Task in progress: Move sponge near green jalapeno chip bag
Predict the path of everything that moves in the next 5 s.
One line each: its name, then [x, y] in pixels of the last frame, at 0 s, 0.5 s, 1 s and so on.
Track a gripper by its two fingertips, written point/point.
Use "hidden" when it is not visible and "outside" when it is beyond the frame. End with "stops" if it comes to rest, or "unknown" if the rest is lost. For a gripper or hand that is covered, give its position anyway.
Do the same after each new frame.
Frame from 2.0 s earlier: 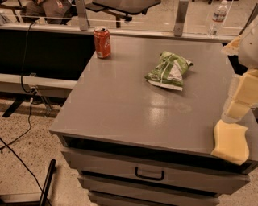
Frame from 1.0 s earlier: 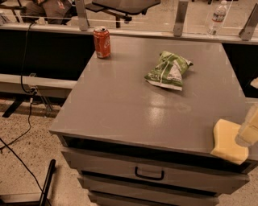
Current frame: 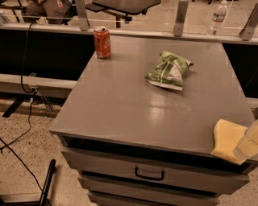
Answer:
yellow sponge: [230, 142] [230, 142] [230, 142] [230, 142] [231, 138] [231, 138] [231, 138] [228, 132] [223, 120] [214, 104] [201, 91]
robot gripper: [237, 155]/[256, 105] [226, 165]/[249, 126] [222, 169]/[246, 133] [222, 167]/[244, 134] [226, 159]/[233, 147] [227, 158]/[232, 148] [228, 157]/[232, 148] [226, 151]/[230, 142] [223, 138]/[226, 129] [213, 121]/[216, 113] [199, 108]/[202, 100]

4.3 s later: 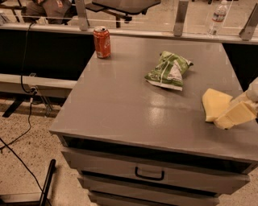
yellow sponge: [218, 108] [205, 95] [191, 86] [185, 80] [183, 73] [185, 67] [186, 61] [187, 61] [188, 66] [190, 75] [192, 80]
green jalapeno chip bag: [169, 72] [169, 72] [169, 71] [167, 67] [166, 65] stops
robot gripper: [218, 126]/[221, 117] [204, 112]/[207, 104] [187, 101]/[191, 93] [181, 94]/[185, 86] [180, 87]/[184, 80] [180, 81]/[185, 74] [181, 75]/[185, 68] [181, 75]/[187, 66] [180, 77]/[189, 65] [179, 80]/[192, 63] [179, 80]/[193, 62]

